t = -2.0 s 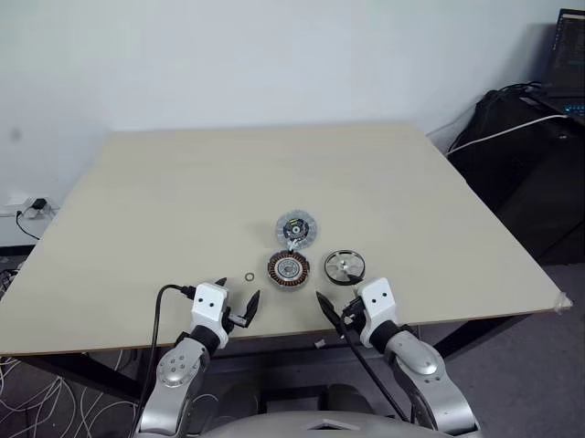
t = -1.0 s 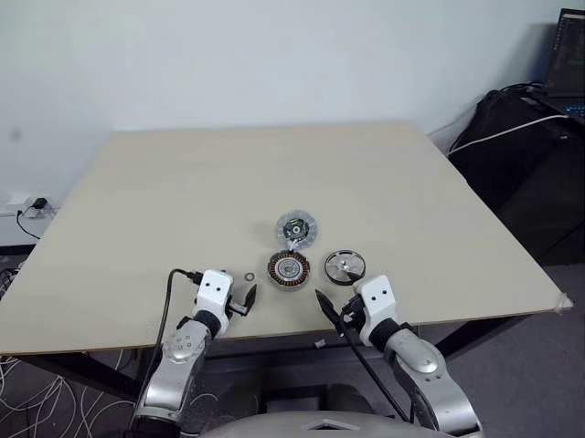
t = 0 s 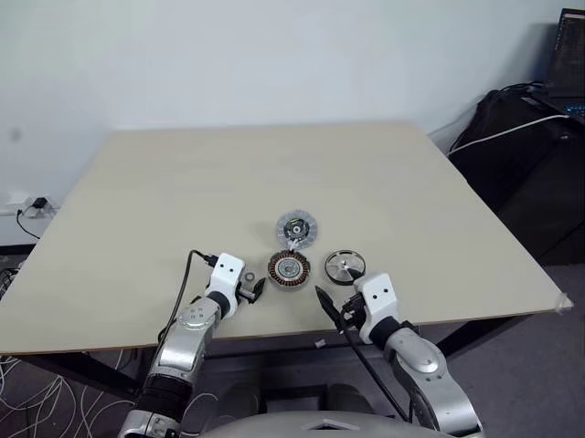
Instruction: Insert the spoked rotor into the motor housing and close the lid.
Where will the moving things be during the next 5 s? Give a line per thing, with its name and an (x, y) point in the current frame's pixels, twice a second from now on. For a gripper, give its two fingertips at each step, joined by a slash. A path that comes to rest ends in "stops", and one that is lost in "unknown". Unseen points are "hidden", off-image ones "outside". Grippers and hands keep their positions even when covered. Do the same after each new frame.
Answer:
small metal washer: (250, 276) (250, 276) (250, 276) (241, 269) (270, 268) (290, 268) stops
left gripper: (235, 266)/(266, 277) (237, 266)/(267, 276) (247, 272)/(259, 275) (238, 266)/(247, 267) (267, 265)/(274, 267) (285, 265)/(294, 269) (279, 260)/(299, 270) (253, 254)/(279, 262) (233, 278)/(245, 281) (224, 279)/(230, 278) (223, 281)/(229, 280)
right gripper: (315, 286)/(347, 268) (316, 289)/(348, 273) (314, 287)/(346, 269) (316, 290)/(348, 273) (316, 288)/(348, 272) (315, 286)/(348, 270) (315, 286)/(348, 270) (314, 284)/(345, 270) (309, 270)/(326, 262) (298, 276)/(303, 273) (289, 271)/(293, 267)

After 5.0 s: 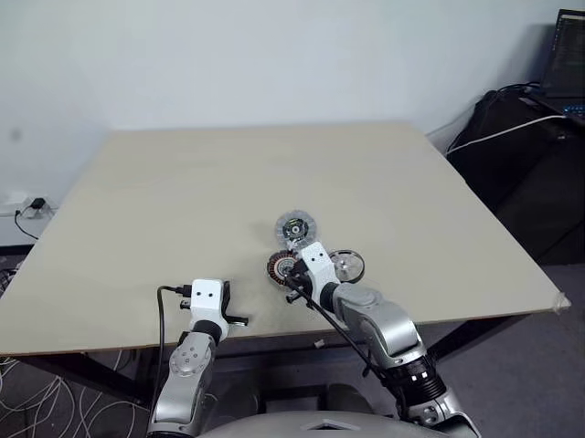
right gripper: (289, 271)/(293, 267) (285, 269)/(290, 266) (285, 268)/(289, 265) (283, 267)/(287, 264) (282, 267)/(286, 264) (282, 262)/(287, 259) (280, 264)/(285, 261) (278, 266)/(282, 264) (297, 263)/(302, 260) (322, 261)/(327, 258) (346, 260)/(351, 256)

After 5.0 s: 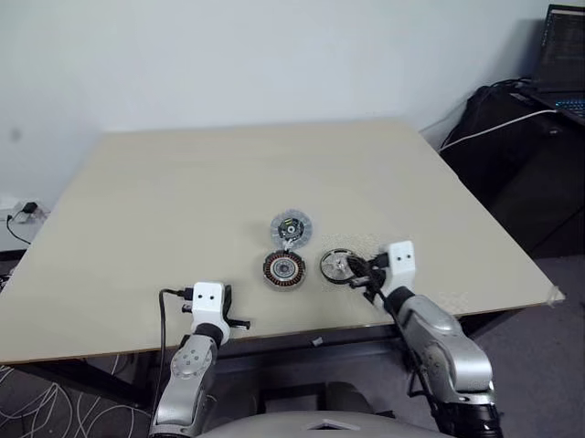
spoked metal rotor: (340, 266) (340, 266) (340, 266) (340, 266) (334, 261) (325, 258) (307, 254) (284, 257) (275, 264) stops
left gripper: (225, 285)/(230, 285) (227, 286)/(233, 286) (239, 286)/(244, 286) (249, 297)/(255, 297) stops
right gripper: (346, 260)/(351, 256) (346, 263)/(348, 257) (346, 266)/(348, 256) (340, 264)/(342, 259) (339, 266)/(341, 262) (333, 266)/(335, 261) (317, 262)/(319, 258) (291, 261)/(293, 256) (281, 268)/(283, 263) (285, 265)/(287, 260) (289, 258)/(291, 251)

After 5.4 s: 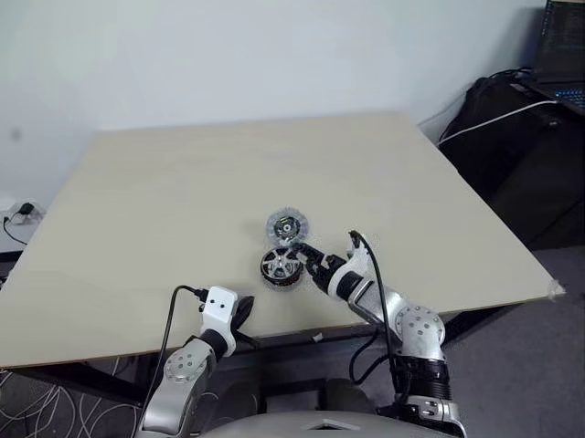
spoked metal rotor: (281, 265) (282, 267) (282, 267) (282, 267) (282, 267) (283, 267) (283, 267) (283, 267) (284, 267) (287, 264) (298, 257)
motor housing with copper coils: (282, 270) (282, 270) (282, 270) (282, 270) (282, 270) (282, 270) (282, 270) (282, 270) (283, 270) (285, 267) (294, 261)
round grey motor lid: (288, 227) (288, 227) (288, 227) (288, 227) (288, 227) (290, 228) (291, 228) (291, 228) (293, 229) (306, 234) (316, 237)
right gripper: (292, 253)/(294, 244) (289, 255)/(293, 249) (282, 258)/(287, 254) (280, 258)/(285, 255) (282, 264)/(286, 259) (283, 270)/(286, 264) (293, 277)/(292, 258) (287, 281)/(284, 256) (285, 278)/(282, 257) (287, 274)/(285, 255) (295, 269)/(292, 249)

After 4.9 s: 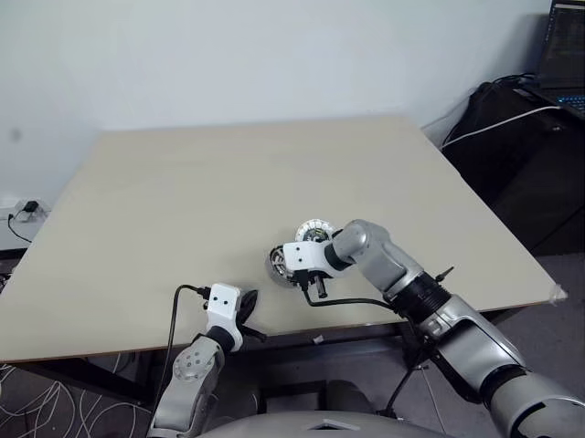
spoked metal rotor: (290, 262) (316, 267) (315, 273) (298, 264) (279, 264) (271, 267) (271, 267) (271, 267) hidden hidden hidden
motor housing with copper coils: (287, 266) (310, 270) (309, 277) (293, 268) (277, 268) (271, 270) stops
round grey motor lid: (316, 237) (350, 296) (346, 289) (333, 278) (316, 265) (310, 258) (307, 256) (303, 254) (290, 256) (276, 263) (270, 266)
right gripper: (288, 271)/(287, 254) (307, 284)/(307, 257) (302, 291)/(303, 262) (284, 280)/(286, 253) (254, 268)/(266, 249) (284, 240)/(296, 226) (312, 236)/(320, 227) (310, 256)/(316, 251) (293, 260)/(299, 256) (276, 264)/(282, 259) (266, 262)/(272, 256)

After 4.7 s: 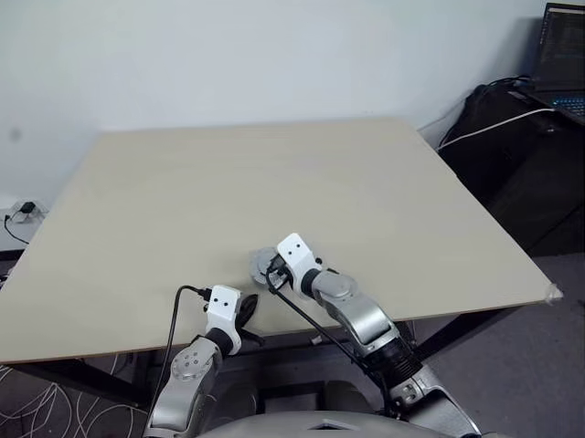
left gripper: (252, 294)/(259, 295) (252, 293)/(259, 294) (252, 293)/(259, 293) (252, 293)/(258, 293) (251, 292)/(257, 292) (247, 290)/(254, 290) (238, 291)/(244, 291) (239, 292)/(246, 292) stops
right gripper: (270, 266)/(275, 260) (264, 260)/(271, 254) (254, 279)/(276, 250) (258, 279)/(279, 252) (261, 274)/(280, 253) (265, 279)/(283, 256) stops

